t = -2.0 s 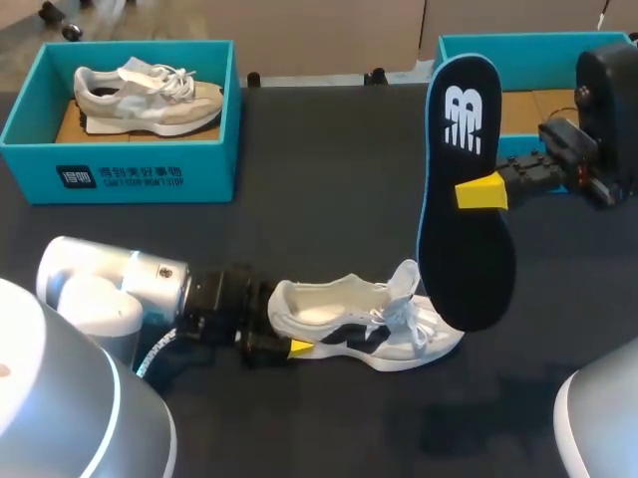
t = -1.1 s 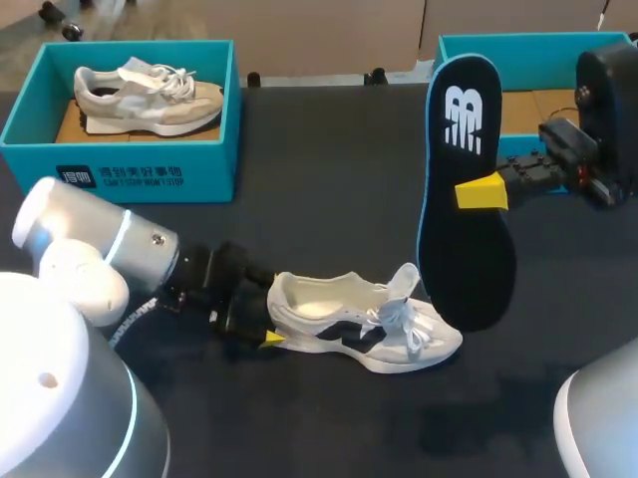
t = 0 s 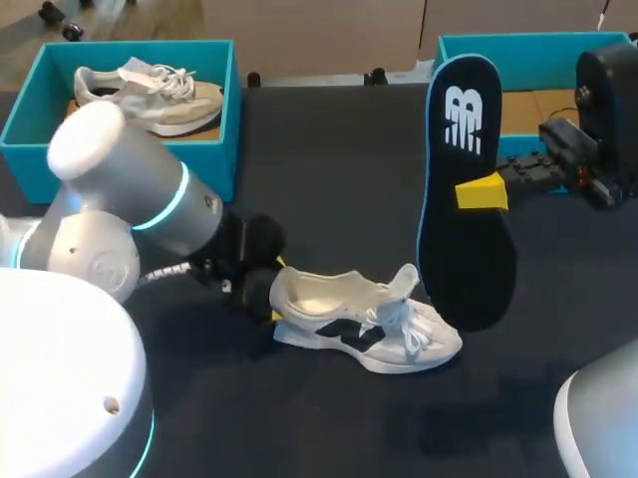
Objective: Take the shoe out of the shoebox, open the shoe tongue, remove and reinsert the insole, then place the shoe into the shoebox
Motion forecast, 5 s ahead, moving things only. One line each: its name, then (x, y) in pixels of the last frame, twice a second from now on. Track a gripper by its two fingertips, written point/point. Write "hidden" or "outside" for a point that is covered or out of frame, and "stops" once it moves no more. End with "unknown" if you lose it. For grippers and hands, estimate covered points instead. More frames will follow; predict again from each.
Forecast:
white sneaker: (364, 322) (364, 322) (364, 322) (364, 322) (364, 322) (364, 322) (364, 322) (364, 321) (364, 321) (357, 314) (344, 313)
robot's left gripper: (278, 271)/(277, 317) (283, 271)/(269, 320) (285, 268)/(267, 315) (291, 268)/(274, 315) (308, 243)/(289, 293) (340, 241)/(323, 287) (352, 262)/(338, 302) (350, 278)/(338, 310) (349, 296)/(349, 298) (350, 283)/(349, 285) (341, 276)/(339, 277)

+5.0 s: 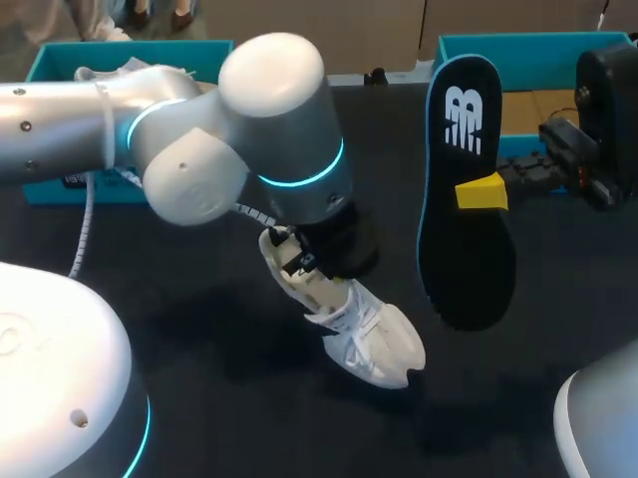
white sneaker: (344, 313) (325, 315) (332, 325) (339, 336) (345, 345) stops
robot's left gripper: (341, 276)/(339, 277) (338, 284)/(335, 285) (337, 307)/(334, 307) (351, 318)/(348, 317) (372, 322)/(357, 321) (406, 285)/(351, 292) (382, 214)/(327, 238) (360, 171)/(316, 209) (343, 151)/(315, 200) (338, 141)/(323, 189) (334, 136)/(330, 186)
robot's right gripper: (456, 198)/(456, 196) (456, 198)/(456, 196) (456, 198)/(456, 196) (456, 198)/(456, 196) (456, 198)/(456, 196) (456, 198)/(456, 196) (456, 198)/(456, 196) (456, 198)/(456, 196) (456, 198)/(456, 196) (456, 198)/(456, 197) (468, 186)/(467, 186)

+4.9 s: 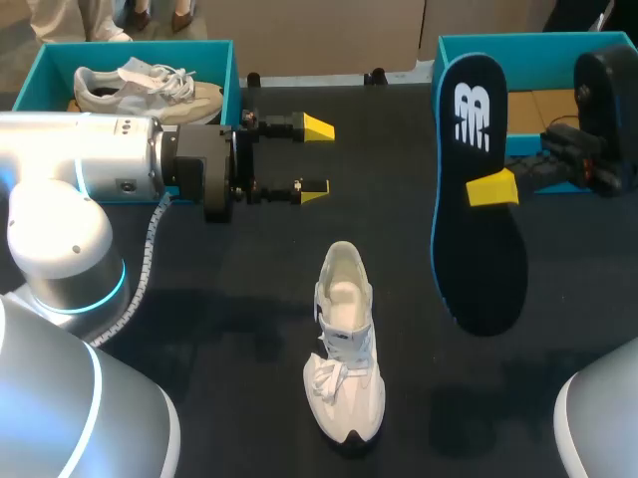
black and blue insole: (476, 196) (461, 173) (456, 146) (445, 135) (427, 137) (408, 140) (387, 147) (379, 149) stops
robot's left gripper: (333, 138)/(328, 187) (336, 134)/(332, 185) (336, 134)/(332, 185) (336, 134)/(332, 184) (336, 134)/(332, 184) (335, 134)/(332, 184) (352, 128)/(348, 177) (358, 133)/(354, 182) (374, 128)/(368, 174) (377, 138)/(375, 156) (372, 142)/(371, 151)
robot's right gripper: (467, 197)/(466, 196) (452, 163)/(451, 163) (451, 123)/(450, 123) (439, 114)/(439, 114) (402, 119)/(402, 120) (398, 113)/(398, 114) (371, 125)/(371, 127) stops

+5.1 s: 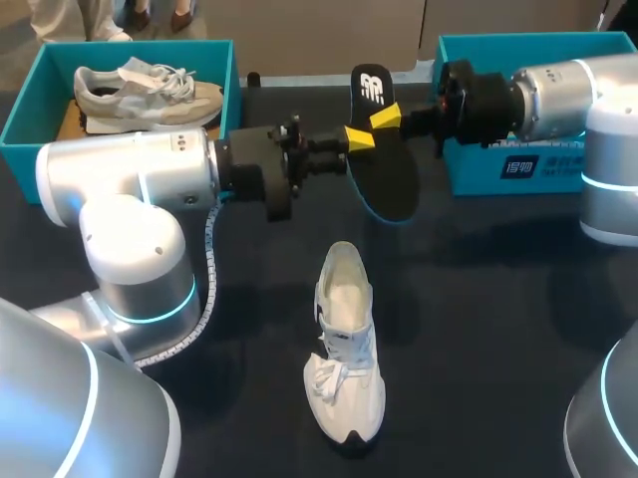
black and blue insole: (381, 147) (364, 152) (348, 156) (332, 157) (322, 148) (321, 141) (311, 142) (316, 156) (317, 182) (322, 194) (324, 195)
robot's left gripper: (372, 143)/(371, 153) (375, 148)/(375, 151) (356, 157)/(356, 161) (320, 153)/(319, 157) (312, 142)/(311, 147) (314, 139)/(313, 143) (301, 135)/(300, 137) (306, 136)/(305, 136) (309, 156)/(308, 154) (312, 169)/(311, 166) (313, 168)/(312, 165)
robot's right gripper: (372, 125)/(371, 127) (372, 125)/(372, 126) (387, 122)/(383, 152) (404, 123)/(400, 167) (405, 125)/(402, 168) (405, 125)/(402, 168) (405, 125)/(402, 168) (405, 125)/(402, 168) (405, 125)/(402, 168) (404, 129)/(402, 171) (397, 114)/(416, 155)

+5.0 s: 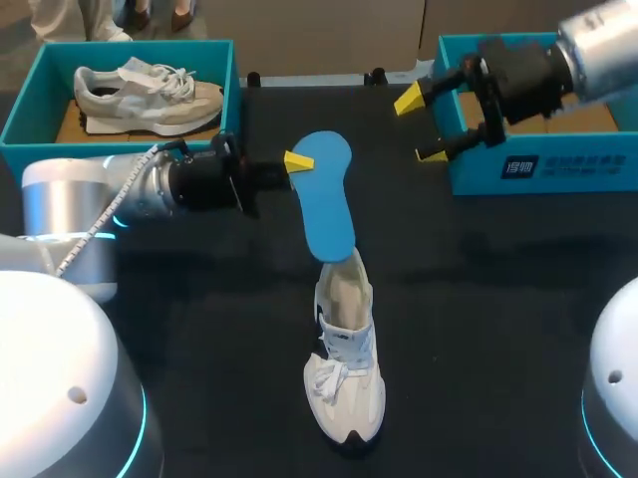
black and blue insole: (324, 195) (326, 195) (326, 195) (326, 196) (326, 196) (326, 196) (326, 196) (326, 196) (326, 196) (323, 191) (314, 168)
robot's left gripper: (313, 168)/(312, 165) (314, 167)/(314, 163) (314, 167)/(314, 163) (314, 167)/(314, 163) (314, 167)/(314, 163) (314, 167)/(314, 163) (314, 167)/(314, 163) (314, 167)/(314, 163) (314, 167)/(314, 163) (314, 164)/(313, 161) (299, 145)/(298, 144)
robot's right gripper: (397, 114)/(416, 155) (366, 81)/(407, 121) (321, 79)/(384, 106) (287, 88)/(358, 97) (288, 90)/(358, 85) (326, 94)/(396, 97) (362, 98)/(424, 110) (377, 116)/(425, 142) (383, 121)/(410, 160) (390, 131)/(394, 174) (394, 133)/(392, 178)

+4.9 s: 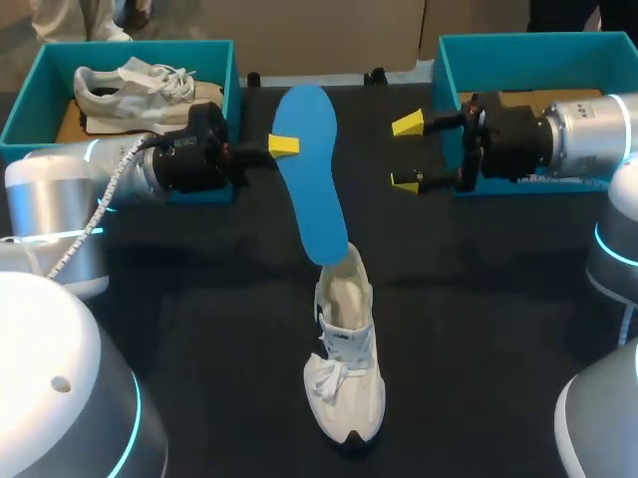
black and blue insole: (313, 174) (319, 141) (319, 126) (308, 123) (310, 131) (320, 143) (327, 147) (334, 148) (341, 149) (339, 149) (343, 155)
robot's left gripper: (299, 149)/(298, 147) (308, 131)/(307, 131) (311, 129)/(311, 130) (298, 132)/(297, 135) (300, 134)/(299, 138) (313, 141)/(313, 145) (323, 148)/(322, 151) (334, 148)/(333, 149) (335, 161)/(335, 162) stops
robot's right gripper: (393, 133)/(392, 178) (394, 132)/(392, 177) (394, 132)/(392, 177) (394, 132)/(392, 176) (393, 132)/(392, 176) (393, 132)/(391, 176) (394, 132)/(392, 176) (382, 148)/(384, 186) (371, 156)/(374, 189) (358, 164)/(362, 191) (348, 170)/(350, 186)

